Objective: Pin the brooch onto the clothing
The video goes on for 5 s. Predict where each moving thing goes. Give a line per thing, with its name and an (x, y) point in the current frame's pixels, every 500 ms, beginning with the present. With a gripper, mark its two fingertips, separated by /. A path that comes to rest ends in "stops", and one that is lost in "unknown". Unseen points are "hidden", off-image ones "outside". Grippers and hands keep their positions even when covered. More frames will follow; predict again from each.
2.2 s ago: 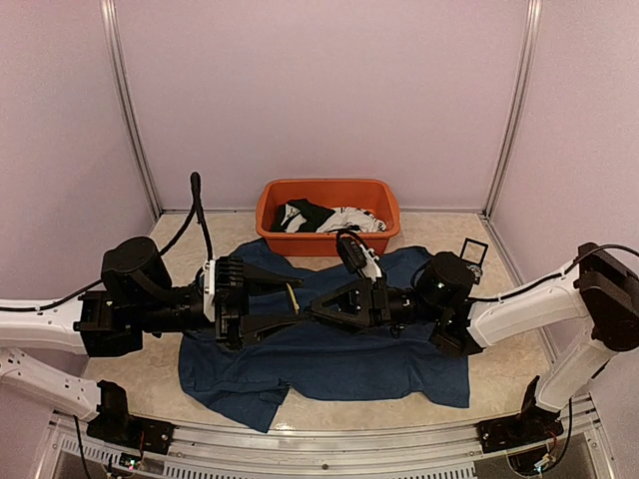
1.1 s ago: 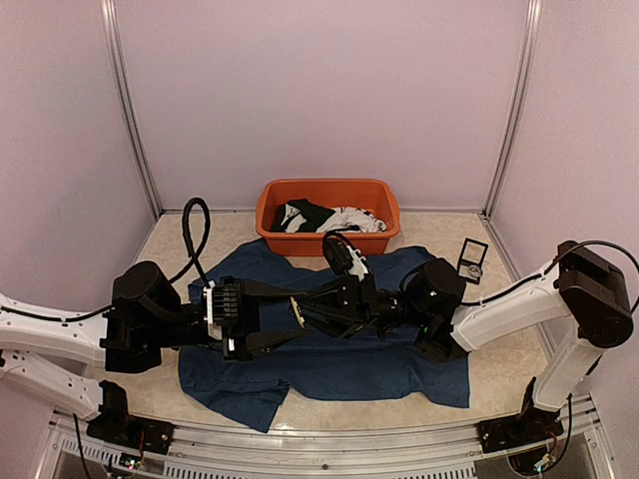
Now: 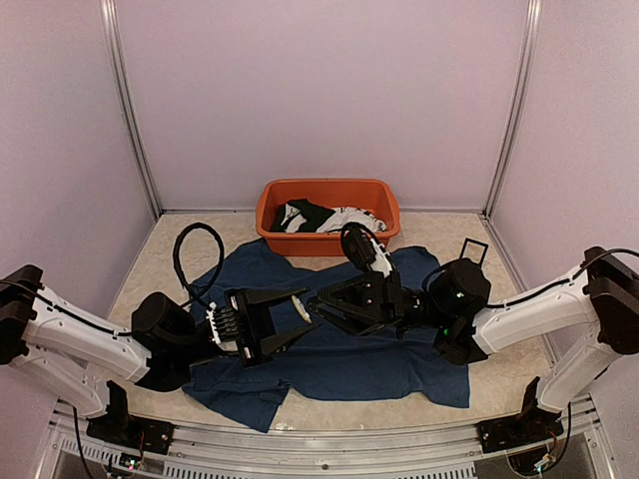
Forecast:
round white-backed brooch: (302, 309) (305, 311) (302, 320) (303, 319) (328, 279) (343, 269) (338, 307) (324, 315) (314, 312) (306, 308) (302, 311)
robot's left gripper: (308, 291)/(318, 321) (312, 293)/(322, 323) (312, 289)/(324, 327) (309, 280)/(327, 326) (297, 271)/(323, 336) (282, 230)/(313, 279) (263, 258)/(287, 288) (276, 292)/(287, 321) (286, 302)/(291, 325) (293, 310)/(295, 320) (295, 314)/(295, 315)
robot's right gripper: (319, 295)/(310, 304) (306, 306)/(297, 314) (304, 309)/(299, 314) (303, 310)/(301, 312) (319, 297)/(319, 297) (354, 253)/(354, 253) (343, 302)/(343, 302) (320, 315)/(320, 315) (314, 303)/(314, 303) (305, 305)/(305, 305) (301, 306)/(301, 306)

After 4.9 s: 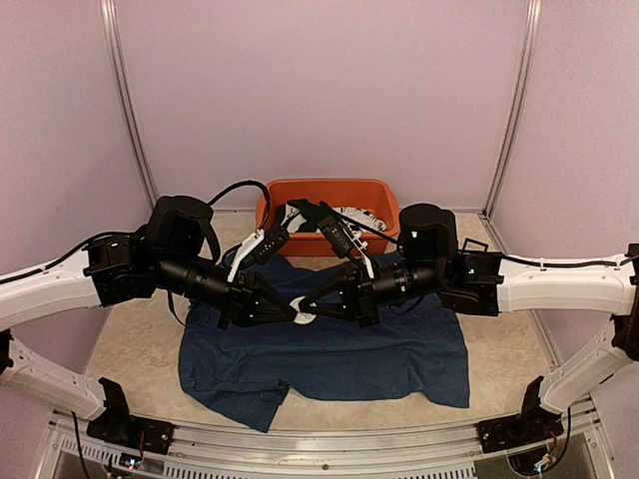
round white-backed brooch: (303, 310) (300, 312) (299, 312) (298, 311) (298, 311) (298, 315) (297, 328) (295, 329) (291, 329) (293, 324) (306, 317)
robot's left gripper: (295, 314)/(295, 316) (292, 316)/(292, 317) (290, 315)/(290, 316) (290, 315)/(290, 316) (289, 315)/(289, 316) (281, 293)/(286, 320) (285, 306)/(293, 339) (288, 314)/(293, 335) (289, 322)/(291, 329) (266, 285)/(280, 313) (222, 273)/(246, 309)
robot's right gripper: (301, 306)/(301, 305) (300, 307)/(301, 302) (305, 296)/(306, 289) (302, 299)/(303, 295) (301, 301)/(301, 301) (303, 308)/(303, 308) (299, 320)/(299, 320) (296, 321)/(296, 321) (292, 321)/(292, 321) (290, 322)/(290, 322) (313, 302)/(313, 302)

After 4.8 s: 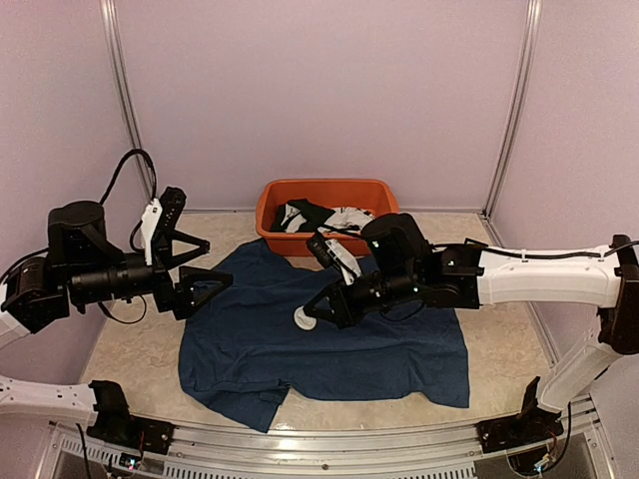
round white-backed brooch: (306, 317) hidden hidden (306, 308) (343, 314) (377, 317) (397, 315) (396, 312) (370, 307) (346, 305) (332, 316)
blue T-shirt: (321, 334) (321, 334) (321, 334) (321, 334) (321, 334) (322, 334) (337, 335) (345, 335) stops
robot's left gripper: (211, 247)/(234, 280) (229, 317)/(247, 357) (232, 317)/(248, 349) (255, 319)/(275, 349) (258, 330)/(286, 355) (272, 336)/(303, 362) (310, 337)/(339, 364) (298, 326)/(329, 347) (281, 347)/(304, 362) (277, 359)/(293, 370) (287, 368)/(288, 368)
robot's right gripper: (306, 311)/(306, 311) (318, 309)/(318, 309) (291, 304)/(291, 304) (300, 308)/(300, 308) (349, 309)/(349, 309) (380, 312)/(380, 312) (402, 308)/(402, 308) (403, 301)/(403, 301) (355, 292)/(355, 292) (347, 300)/(347, 300) (329, 310)/(329, 310)

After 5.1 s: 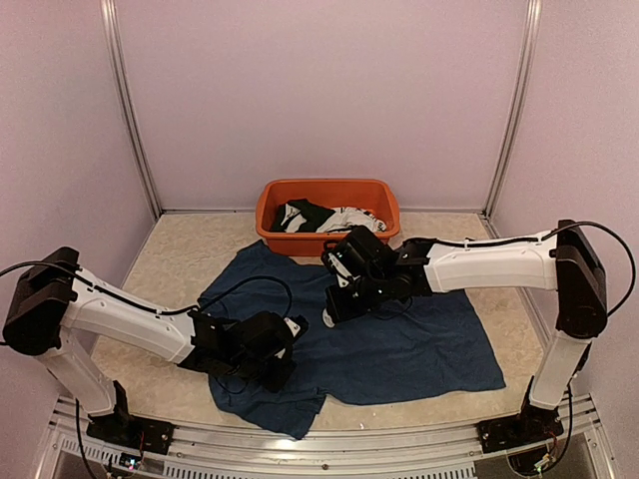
round white-backed brooch: (329, 317) (314, 329) (308, 325) (305, 334) (302, 342) hidden hidden hidden hidden hidden hidden
robot's left gripper: (288, 368)/(288, 368) (294, 359)/(294, 359) (292, 360)/(293, 361) (291, 360)/(291, 360) (286, 359)/(286, 359) (285, 359)/(285, 360) (277, 353)/(294, 363) (275, 351)/(295, 364) (292, 358)/(294, 359) (294, 360)/(295, 361) (293, 355)/(293, 356)
robot's right gripper: (329, 312)/(329, 312) (314, 323)/(314, 323) (307, 321)/(307, 321) (306, 333)/(306, 333) (301, 340)/(301, 340) (302, 337)/(302, 337) (310, 334)/(310, 334) (316, 337)/(316, 337) (317, 337)/(317, 337) (309, 335)/(309, 335) (305, 341)/(305, 341)

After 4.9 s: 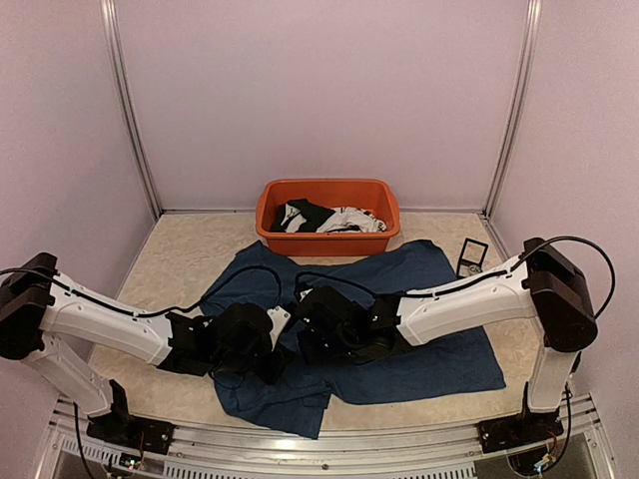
robot's right gripper: (306, 340)/(306, 340) (304, 344)/(304, 344) (308, 352)/(308, 352) (310, 351)/(310, 351) (300, 360)/(300, 360) (310, 348)/(310, 348) (309, 345)/(310, 345) (308, 346)/(308, 346) (306, 347)/(306, 347) (307, 352)/(307, 352) (307, 355)/(307, 355)

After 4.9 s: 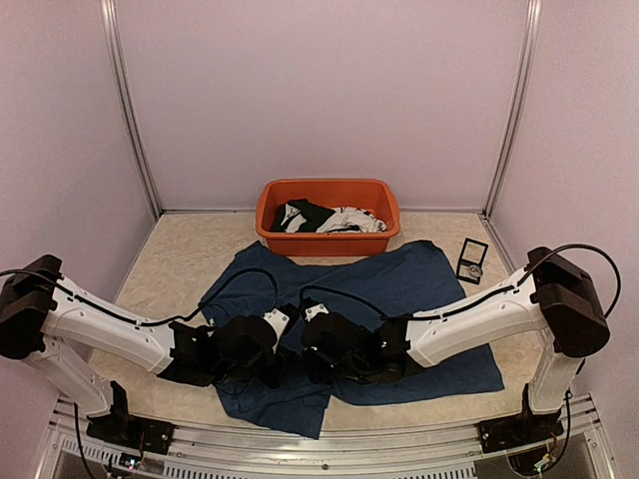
robot's left gripper: (291, 354)/(291, 354) (292, 352)/(293, 352) (295, 357)/(295, 358) (298, 353)/(298, 354) (307, 351)/(307, 352) (308, 353)/(309, 354) (309, 353)/(309, 353) (308, 351)/(308, 351) (305, 352)/(305, 352) stops
robot's right gripper: (307, 355)/(307, 355) (308, 351)/(308, 351) (297, 349)/(297, 349) (320, 350)/(320, 350) (310, 342)/(311, 342) (321, 338)/(321, 338) (318, 338)/(318, 338) (315, 343)/(315, 343) (313, 346)/(313, 346) (314, 346)/(314, 346) (311, 354)/(311, 354)

